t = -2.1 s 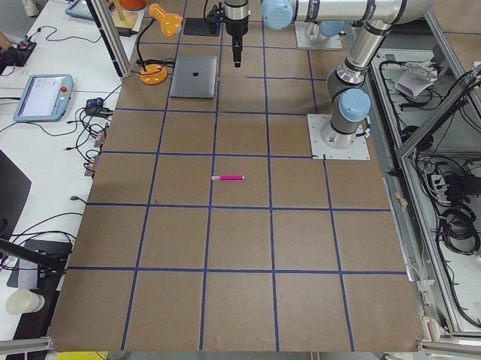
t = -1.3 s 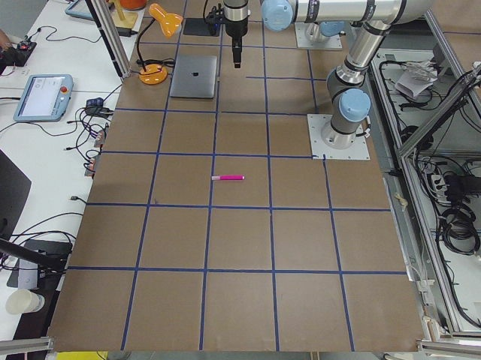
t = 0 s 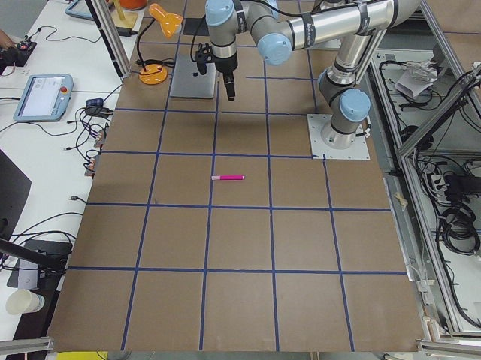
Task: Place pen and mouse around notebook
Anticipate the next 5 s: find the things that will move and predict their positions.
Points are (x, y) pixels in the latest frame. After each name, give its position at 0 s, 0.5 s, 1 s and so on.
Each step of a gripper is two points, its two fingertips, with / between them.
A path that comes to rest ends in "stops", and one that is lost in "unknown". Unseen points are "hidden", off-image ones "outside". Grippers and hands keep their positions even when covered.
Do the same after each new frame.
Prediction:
pink pen: (228, 178) (228, 178) (228, 178) (228, 178) (228, 178) (228, 178) (228, 178) (230, 180) (225, 178) (222, 155) (219, 128)
white computer mouse: hidden hidden (241, 11) (241, 11) (241, 11) (241, 11) (241, 11) (241, 11) (241, 11) (230, 9) (213, 6)
left gripper: (232, 101)/(232, 96) (227, 125)/(227, 121) (224, 148)/(224, 143) (225, 164)/(225, 159) (227, 181)/(227, 175) (227, 185)/(227, 178) (225, 184)/(225, 177) (227, 184)/(227, 180) (224, 181)/(223, 177) (222, 158)/(220, 154) (219, 129)/(217, 126)
right gripper: outside outside outside outside (231, 8)/(231, 3) (234, 11)/(234, 5) (240, 14)/(239, 8) (240, 15)/(240, 9) (240, 15)/(240, 9) (229, 13)/(228, 7) (213, 10)/(213, 4)

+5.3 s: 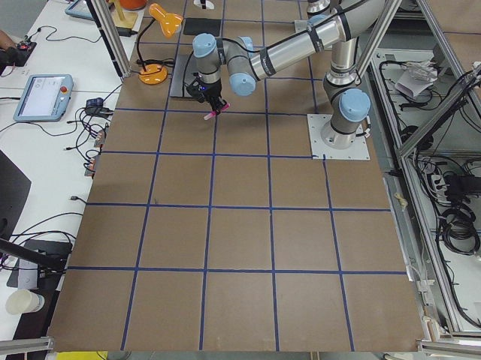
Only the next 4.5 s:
pink pen: (217, 112) (221, 98) (226, 85) (229, 74) (230, 74) (231, 74) stops
white computer mouse: (204, 4) (204, 11) (205, 18) (205, 25) (205, 25) (205, 25) hidden hidden hidden hidden
left gripper: (218, 113)/(216, 110) (222, 99)/(220, 97) (227, 85)/(224, 84) (231, 74)/(228, 73) (232, 74)/(228, 73) (233, 75)/(229, 74) (230, 76)/(227, 74) (225, 77)/(223, 75) (220, 78)/(219, 75) (215, 82)/(214, 77)
right gripper: (204, 8)/(204, 2) (204, 15)/(204, 9) (204, 22)/(204, 16) (204, 29)/(204, 22) outside outside outside outside outside outside

